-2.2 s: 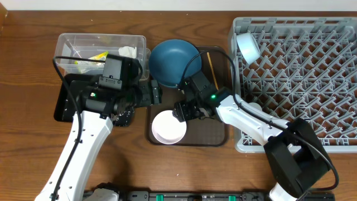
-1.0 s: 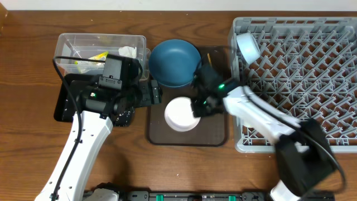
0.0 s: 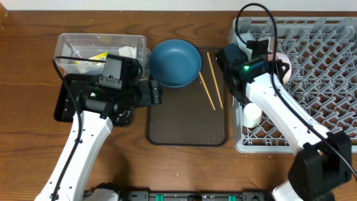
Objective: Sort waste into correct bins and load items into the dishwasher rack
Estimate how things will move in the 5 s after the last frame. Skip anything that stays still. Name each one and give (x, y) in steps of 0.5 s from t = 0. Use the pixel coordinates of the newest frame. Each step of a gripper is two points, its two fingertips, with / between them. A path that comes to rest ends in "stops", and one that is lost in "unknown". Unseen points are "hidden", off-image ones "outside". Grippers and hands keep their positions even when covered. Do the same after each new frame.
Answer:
pale pink bowl: (278, 68) (273, 71) (268, 76) (259, 83) (253, 87) hidden (253, 87) stops
dark blue plate: (175, 63) (175, 63) (175, 63) (175, 63) (175, 63) (175, 63) (177, 65) (175, 74) (208, 37) (329, 14) (336, 27)
robot's right gripper: (287, 66)/(287, 66) (282, 68)/(282, 68) (282, 70)/(282, 70) (255, 83)/(265, 76) (239, 80)/(255, 70) (193, 57)/(209, 53) (197, 75)/(204, 76) (201, 77)/(201, 77) (249, 37)/(249, 37) outside outside

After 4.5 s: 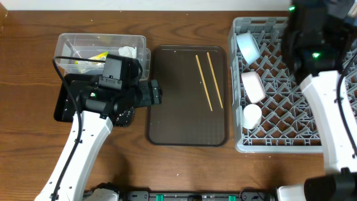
dark blue plate: (329, 14) (336, 27) (337, 40) (321, 48) (316, 51) (315, 51) stops
wooden chopstick: (204, 83) (204, 83) (204, 83) (204, 83) (204, 83) (204, 83) (204, 83) (204, 83) (205, 83) (207, 84) (261, 53)
robot's right gripper: outside outside (353, 20)/(353, 20) (326, 31)/(333, 24) (308, 34)/(334, 19) (255, 24)/(288, 16) (197, 57)/(214, 54) (196, 82)/(206, 80) (206, 88)/(206, 88) (208, 82)/(208, 82) (265, 51)/(265, 51)

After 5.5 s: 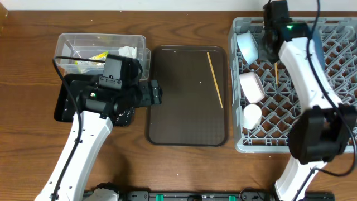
wooden chopstick: (274, 58) (273, 67) stops
wooden chopstick: (215, 80) (215, 80) (215, 80) (215, 80) (215, 80) (225, 69) (238, 55) (250, 42) (268, 51) (275, 63) (264, 71)
robot's right gripper: (275, 53)/(275, 53) (273, 59)/(285, 57) (241, 50)/(253, 47) (205, 59)/(217, 55) (206, 78)/(217, 75) (210, 84)/(217, 82) (214, 86)/(214, 86) (242, 50)/(242, 50) (277, 55)/(277, 55) (281, 61)/(281, 61) (272, 61)/(286, 61)

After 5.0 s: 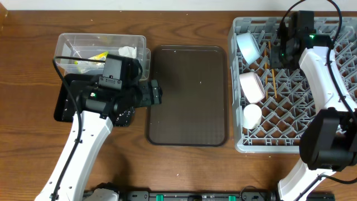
robot's left gripper: (136, 95)/(160, 91) (136, 95)/(160, 91) (136, 95)/(160, 91) (136, 95)/(160, 92) (136, 95)/(160, 91) (136, 95)/(160, 91) (136, 95)/(160, 91) (136, 95)/(160, 91) (116, 77)/(143, 78) (96, 103)/(124, 102) (102, 114)/(128, 114)
robot's right gripper: (272, 61)/(286, 61) (260, 66)/(276, 65) (265, 76)/(301, 70) (287, 87)/(330, 82) (274, 101)/(309, 101) (261, 114)/(291, 114) (259, 114)/(289, 113) stops

